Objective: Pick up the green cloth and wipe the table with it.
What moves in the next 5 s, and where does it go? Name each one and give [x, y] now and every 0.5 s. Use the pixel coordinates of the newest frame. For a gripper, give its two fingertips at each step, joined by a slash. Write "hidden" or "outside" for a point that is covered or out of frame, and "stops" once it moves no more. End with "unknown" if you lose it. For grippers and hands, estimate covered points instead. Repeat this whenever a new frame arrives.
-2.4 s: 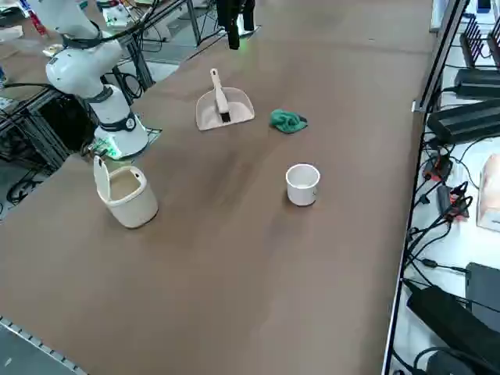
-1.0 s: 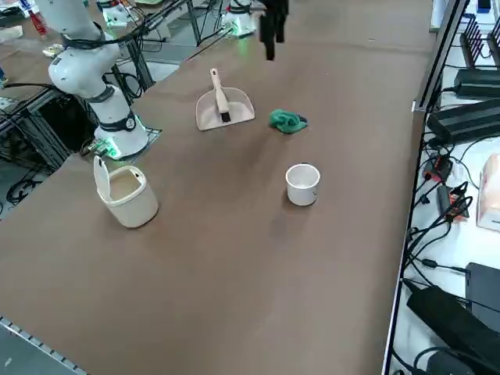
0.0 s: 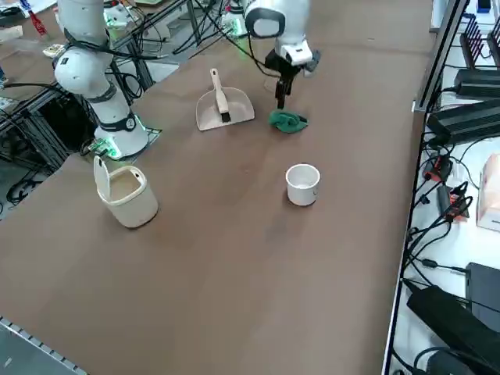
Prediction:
green cloth: [288, 121] [288, 121] [288, 122] [287, 122] [283, 124] [275, 127] [267, 130] [252, 152] [237, 174] [237, 170] [242, 157]
gripper: [280, 109]/[288, 95] [276, 123]/[284, 109] [286, 126]/[294, 111] [286, 129]/[295, 114] [286, 126]/[289, 121] [280, 123]/[282, 120] [266, 132]/[267, 130] [252, 157]/[253, 154] [238, 177]/[239, 175] [223, 194]/[224, 191] [239, 167]/[240, 164]

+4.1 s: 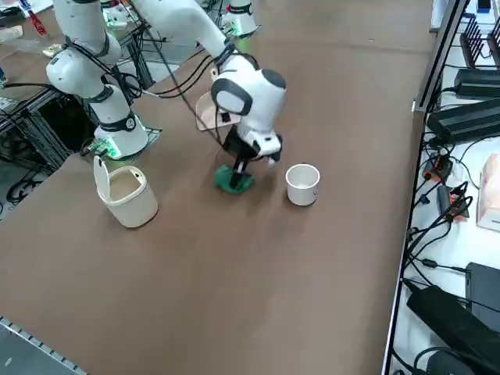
green cloth: [233, 180] [238, 167] [244, 154] [236, 167] [228, 181] [217, 198] [234, 179] [261, 149] [282, 124] [282, 118] [281, 111]
gripper: [233, 184]/[234, 181] [225, 191]/[226, 188] [244, 158]/[245, 155] [253, 146]/[255, 143] [234, 179]/[235, 176] [211, 210]/[212, 207] [237, 181]/[238, 178] [263, 151]/[264, 148] [286, 119]/[288, 117] [286, 105]/[287, 103] [280, 112]/[283, 108]

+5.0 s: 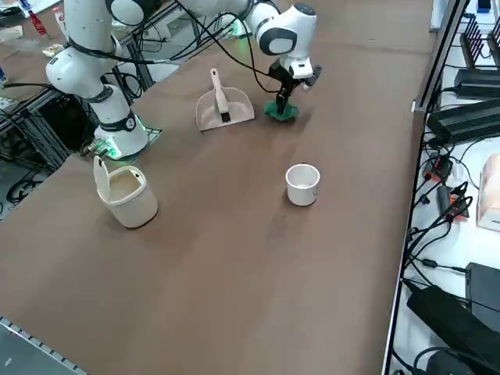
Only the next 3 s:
gripper: [280, 112]/[283, 108] [286, 109]/[296, 96] [296, 90]/[305, 76] [292, 98]/[297, 81] [280, 91]/[289, 73] [256, 81]/[269, 63] [236, 63]/[251, 45]

